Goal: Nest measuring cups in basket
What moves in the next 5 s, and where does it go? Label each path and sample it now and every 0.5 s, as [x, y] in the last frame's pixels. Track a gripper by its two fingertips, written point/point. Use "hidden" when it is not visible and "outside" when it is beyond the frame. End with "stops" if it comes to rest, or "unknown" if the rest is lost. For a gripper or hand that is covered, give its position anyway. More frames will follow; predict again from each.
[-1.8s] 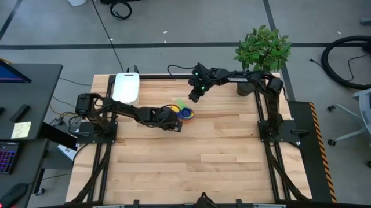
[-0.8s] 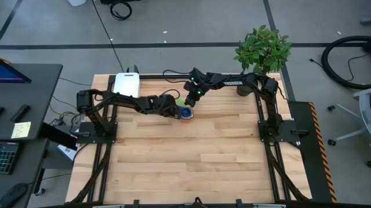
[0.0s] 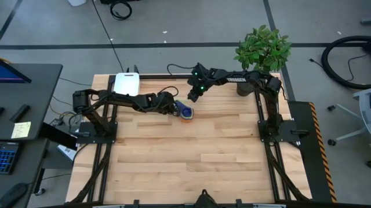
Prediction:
robot's left gripper: [175, 109]/[175, 109] [174, 109]/[175, 109] [171, 109]/[175, 110] [170, 109]/[175, 107] [174, 110]/[179, 108] [176, 109]/[181, 106] [178, 110]/[183, 106] [179, 113]/[183, 110] [172, 111]/[177, 108] [175, 97]/[180, 95] [179, 95]/[183, 94]
robot's right gripper: [187, 98]/[187, 98] [192, 85]/[192, 85] [197, 81]/[197, 81] [198, 87]/[198, 87] [200, 91]/[200, 90] [200, 91]/[200, 91] [200, 91]/[200, 91] [204, 96]/[204, 96] [201, 120]/[201, 120] [198, 132]/[198, 132] [191, 132]/[191, 132]

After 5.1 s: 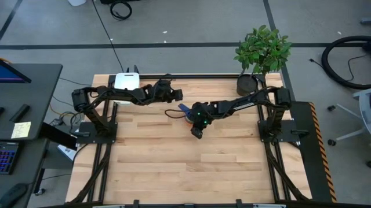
dark blue measuring cup: [188, 112] [188, 112] [175, 140] [163, 155] [151, 169] [147, 175] stops
green measuring cup: [189, 113] [189, 113] [194, 120] [193, 119] stops
robot's left gripper: [179, 96]/[183, 95] [183, 105]/[187, 105] [187, 112]/[191, 113] [188, 110]/[192, 111] [183, 115]/[187, 116] [186, 116]/[190, 117] [177, 111]/[181, 113] [158, 132]/[161, 135] [146, 165]/[150, 169] [149, 186]/[153, 190] [158, 192]/[162, 195]
robot's right gripper: [191, 131]/[191, 131] [195, 129]/[195, 129] [198, 124]/[198, 124] [198, 125]/[198, 125] [195, 128]/[195, 128] [191, 127]/[191, 127] [194, 122]/[194, 122] [205, 110]/[205, 110] stops

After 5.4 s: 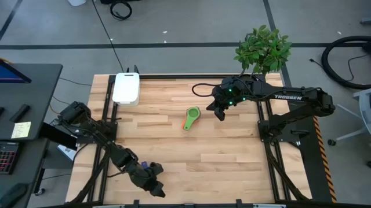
robot's left gripper: [162, 195]/[165, 197] [159, 182]/[162, 185] [139, 165]/[144, 169] [147, 177]/[152, 181] [147, 182]/[152, 186] [148, 183]/[154, 187] [149, 184]/[154, 188] [151, 187]/[157, 191] [154, 187]/[159, 191] [156, 187]/[158, 188] [154, 174]/[154, 174]

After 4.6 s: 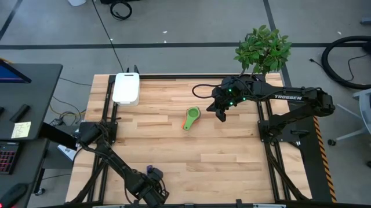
dark blue measuring cup: [148, 177] hidden hidden [184, 113] [187, 107] [194, 106] [197, 108] [197, 108] stops
robot's left gripper: [156, 187]/[157, 187] [156, 169]/[156, 170] [177, 133]/[178, 133] [184, 119]/[184, 119] [178, 111]/[178, 112] [184, 113]/[184, 113] [189, 115]/[189, 116] [191, 112]/[190, 113] [189, 110]/[188, 112] [188, 108]/[187, 109] [189, 107]/[187, 110]
robot's right gripper: [206, 110]/[207, 110] [206, 110]/[206, 110] [207, 102]/[207, 102] [212, 91]/[212, 91] [212, 89]/[212, 89] [213, 86]/[213, 86] [214, 83]/[215, 83] [215, 81]/[215, 81] stops

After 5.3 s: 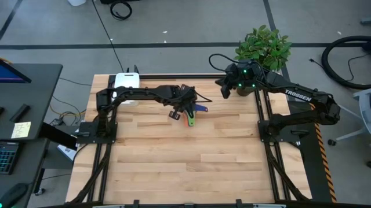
robot's left gripper: [186, 102]/[184, 106] [183, 98]/[183, 103] [179, 102]/[179, 102] [180, 107]/[180, 107] [182, 113]/[182, 113] [191, 118]/[191, 118] [193, 117]/[193, 117] [192, 118]/[192, 118] [193, 120]/[193, 120] [195, 119]/[195, 119] [185, 124]/[185, 125]
robot's right gripper: [215, 82]/[215, 82] [215, 87]/[215, 87] [210, 95]/[210, 95] [205, 101]/[205, 101] [203, 109]/[203, 109] [201, 114]/[201, 114] [200, 114]/[200, 114] [205, 115]/[205, 115] [204, 117]/[204, 117] stops

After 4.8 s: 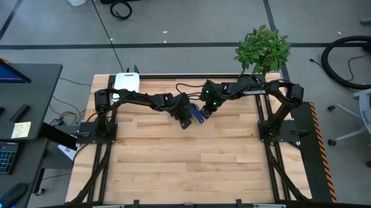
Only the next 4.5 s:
robot's left gripper: [190, 121]/[190, 121] [184, 125]/[184, 125] [184, 126]/[184, 127] [184, 128]/[184, 129] stops
robot's right gripper: [201, 115]/[201, 115] [201, 115]/[202, 114] [203, 113]/[204, 111] [205, 118]/[207, 117] [201, 114]/[202, 114] [200, 117]/[200, 117] [200, 117]/[201, 117] [197, 114]/[196, 112] [203, 105]/[203, 106] [205, 112]/[207, 112]

